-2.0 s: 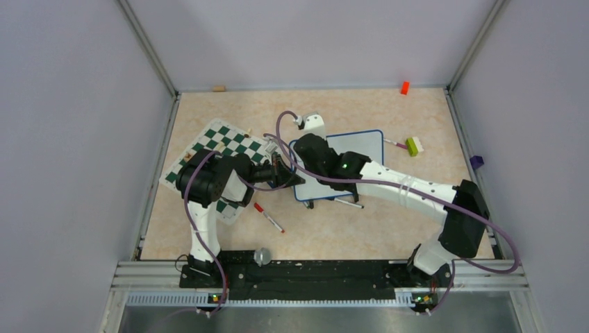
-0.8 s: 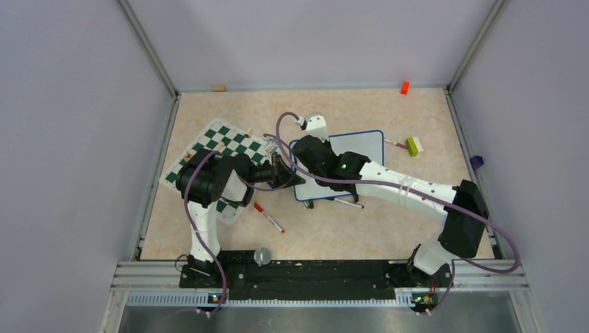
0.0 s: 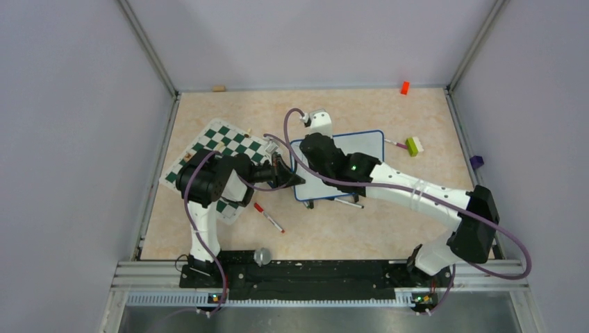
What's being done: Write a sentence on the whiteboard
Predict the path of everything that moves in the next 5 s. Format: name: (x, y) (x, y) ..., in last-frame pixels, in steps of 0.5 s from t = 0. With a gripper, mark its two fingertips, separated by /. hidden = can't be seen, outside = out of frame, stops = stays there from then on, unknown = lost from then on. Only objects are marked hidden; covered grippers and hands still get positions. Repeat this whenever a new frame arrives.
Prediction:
robot's right gripper: (314, 152)/(315, 151) (321, 152)/(323, 152) (321, 154)/(322, 154) (322, 156)/(323, 155) (325, 161)/(326, 161) (327, 157)/(328, 157) (326, 153)/(327, 153) (327, 164)/(328, 164) (325, 161)/(326, 160) (336, 148)/(337, 148) (343, 143)/(344, 143)

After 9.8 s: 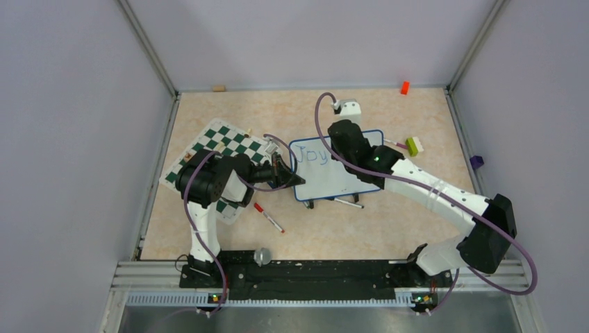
robot's right gripper: (336, 142)/(338, 142) (336, 141)/(337, 141) (337, 142)/(338, 142) (342, 142)/(343, 142) (346, 147)/(348, 147) (346, 146)/(347, 146) (349, 154)/(350, 154) (348, 150)/(349, 150) (348, 145)/(349, 145) (351, 144)/(352, 144) (355, 154)/(356, 154)

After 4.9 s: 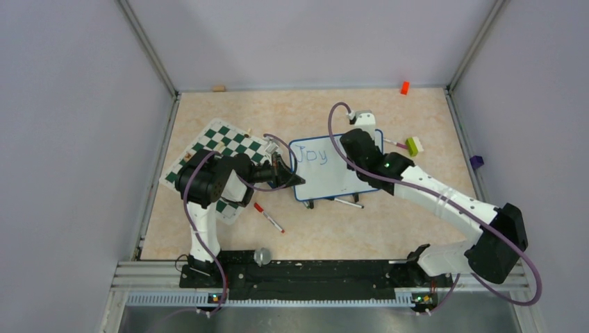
robot's right gripper: (355, 154)/(356, 154) (359, 150)/(360, 150) (361, 161)/(362, 161) (344, 174)/(345, 174) (339, 174)/(341, 174) (330, 176)/(332, 175) (327, 178)/(328, 178) (324, 177)/(325, 177) (323, 178)/(324, 178) (311, 180)/(312, 180) (309, 178)/(310, 178)

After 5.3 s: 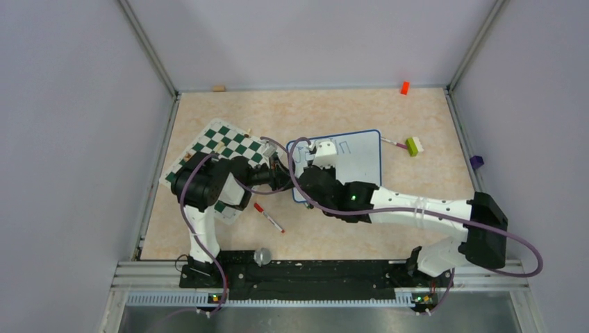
robot's left gripper: (303, 180)/(304, 181) (301, 175)/(302, 178) (298, 167)/(299, 170) stops
robot's right gripper: (312, 174)/(313, 174) (318, 173)/(319, 173) (319, 174)/(320, 173) (318, 175)/(319, 175) (311, 183)/(312, 182) (302, 184)/(304, 184) stops

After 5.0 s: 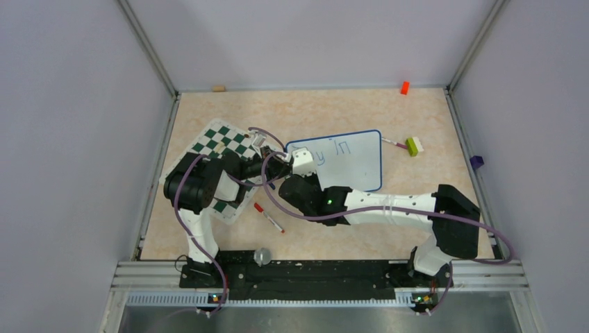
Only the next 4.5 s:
robot's right gripper: (303, 181)/(304, 181) (303, 183)/(304, 182) (305, 188)/(306, 188) (306, 187)/(307, 187) (303, 178)/(304, 178) (303, 179)/(304, 179) (305, 188)/(306, 188) (308, 189)/(309, 189) (309, 184)/(310, 184) (330, 186)/(331, 185)

